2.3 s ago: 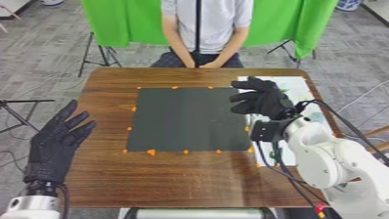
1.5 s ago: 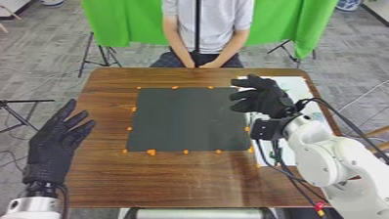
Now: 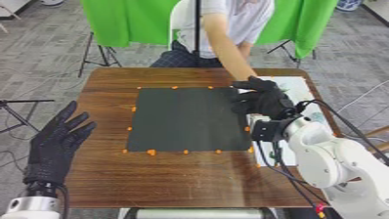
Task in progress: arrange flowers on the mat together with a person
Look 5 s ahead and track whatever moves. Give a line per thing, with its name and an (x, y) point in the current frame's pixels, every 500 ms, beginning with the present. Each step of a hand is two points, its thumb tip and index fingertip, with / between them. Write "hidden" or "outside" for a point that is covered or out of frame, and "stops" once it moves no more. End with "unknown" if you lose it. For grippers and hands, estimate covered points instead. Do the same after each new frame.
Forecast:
leafy green sprig: (276, 150) (278, 144) (224, 102) (153, 133) stops
right robot hand: (232, 109)/(231, 99) (232, 109)/(231, 99) (232, 109)/(231, 99) (231, 109)/(230, 98) (231, 109)/(231, 98) (232, 109)/(231, 98) (235, 108)/(234, 97) (258, 115)/(254, 92) (285, 123)/(277, 105) (312, 132)/(300, 122) (324, 147)/(312, 141)
human hand on the left: (267, 113)/(274, 119) (274, 129)/(278, 134) (230, 93)/(221, 99) (159, 125)/(153, 128) (164, 128)/(153, 131) (168, 131)/(153, 134) (232, 62)/(232, 66) (208, 59)/(210, 64) (197, 64)/(198, 69) stops

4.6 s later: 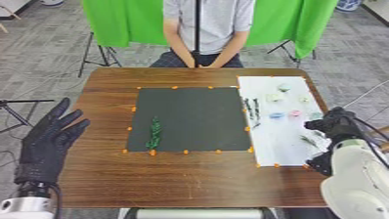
three-branched green sprig: (317, 142) (317, 142) (317, 143) (315, 141) (269, 122) (223, 103) (189, 104) (176, 129) (176, 134) stops
left robot hand: (89, 122)/(81, 112) (88, 121)/(81, 111) (88, 120)/(81, 110) (89, 120)/(82, 111) (89, 118)/(82, 109) (89, 116)/(82, 107) (91, 114)/(84, 104) (95, 111)/(89, 101) stops
right robot hand: (317, 133)/(305, 125) (325, 150)/(314, 145) (322, 158)/(314, 157) (324, 155)/(321, 150) (282, 135)/(277, 131) (239, 116)/(234, 111) (207, 115)/(202, 110) (194, 136)/(189, 131) (191, 140)/(186, 133) (188, 140)/(182, 131) (190, 139)/(178, 128)

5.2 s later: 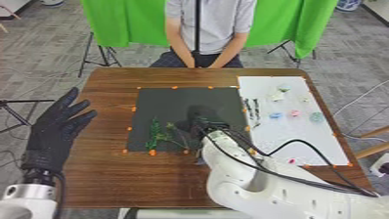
dark forked sprig: (252, 112) (252, 112) (252, 112) (252, 112) hidden hidden (253, 112) (239, 119) (216, 131) stops
left robot hand: (96, 113)/(89, 102) (95, 113)/(88, 103) (96, 113)/(88, 103) (94, 114)/(87, 103) (84, 115)/(77, 105) (80, 116)/(72, 106) (76, 118)/(66, 107) (75, 119)/(66, 109) (77, 120)/(68, 110) stops
right robot hand: (192, 139)/(176, 126) (196, 147)/(187, 139) (188, 150)/(178, 142) (194, 143)/(183, 133) (230, 117)/(221, 92) (245, 112)/(241, 92) (261, 107)/(261, 93) (265, 107)/(267, 95) (261, 110)/(263, 99) (267, 113)/(267, 100) (274, 115)/(270, 101)
human hand on the left: (196, 65)/(197, 69) (198, 64)/(199, 69) (201, 63)/(201, 68) (201, 63)/(202, 68) (205, 66)/(205, 71) (226, 81)/(223, 86) (246, 95)/(241, 102) (240, 110)/(234, 115) (215, 126)/(210, 127) (208, 102)/(205, 105) (201, 79)/(200, 83)

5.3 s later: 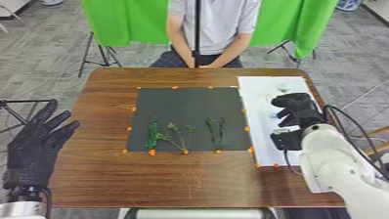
blue flower: (276, 116) (276, 116) (276, 116) (272, 114) (239, 106) (162, 109) (137, 127) (140, 130) (143, 137) (146, 142) (146, 142)
left robot hand: (78, 123)/(70, 113) (80, 123)/(71, 113) (80, 122)/(72, 112) (80, 119)/(71, 108) (78, 109)/(70, 98) (81, 88)/(71, 76) (85, 78)/(76, 65) (90, 79)/(81, 67) (90, 82)/(81, 69) (83, 91)/(73, 78) (75, 107)/(65, 94)
right robot hand: (278, 117)/(272, 102) (279, 120)/(272, 111) (279, 121)/(272, 118) (275, 119)/(271, 115) (242, 112)/(237, 108) (167, 112)/(163, 108) (141, 129)/(136, 123) (144, 131)/(138, 124) (146, 134)/(137, 125) (146, 125)/(133, 114) (168, 100)/(155, 89)

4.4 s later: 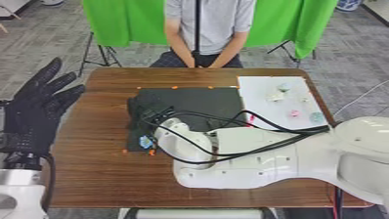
pink flower: (294, 114) (294, 114) hidden hidden hidden hidden (191, 86) (162, 109) (157, 114) stops
left robot hand: (84, 88)/(75, 75) (75, 105)/(66, 92) (74, 115)/(64, 104) (78, 118)/(69, 107) (82, 121)/(73, 110) stops
right robot hand: (143, 130)/(130, 119) (159, 103)/(143, 92) (208, 90)/(205, 78) (223, 101)/(222, 89) (236, 110)/(236, 99) (237, 110)/(236, 99) (234, 109)/(234, 98) (234, 109)/(234, 97) (233, 108)/(233, 97) (240, 106)/(240, 95) (269, 103)/(263, 88)
human hand on the left: (195, 65)/(196, 69) (195, 65)/(196, 69) (202, 62)/(203, 68) (246, 69)/(249, 71) (283, 82)/(288, 81) (275, 104)/(278, 105) (193, 78)/(187, 85) (165, 105)/(158, 108) (203, 87)/(194, 90) (201, 67)/(200, 72) (196, 64)/(197, 68)

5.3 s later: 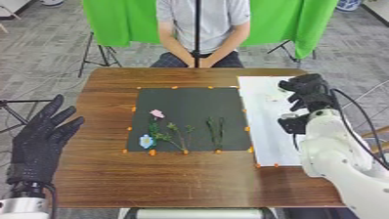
teal flower: hidden hidden hidden hidden hidden (295, 105) (231, 95) (188, 101) hidden hidden hidden
left robot hand: (83, 119)/(75, 109) (82, 118)/(74, 108) (83, 118)/(75, 108) (84, 117)/(75, 107) (84, 117)/(75, 107) (80, 116)/(70, 105) (66, 114)/(56, 103) (59, 115)/(48, 105) (65, 113)/(54, 103) (69, 112)/(58, 101) (69, 112)/(60, 101)
right robot hand: (289, 100)/(280, 84) (307, 103)/(294, 97) (312, 117)/(304, 112) (313, 119)/(306, 116) (312, 117)/(306, 114) (299, 110)/(293, 106) (236, 101)/(231, 96) (183, 112)/(178, 107) (167, 122)/(162, 118) (167, 126)/(160, 121) (167, 126)/(159, 121)

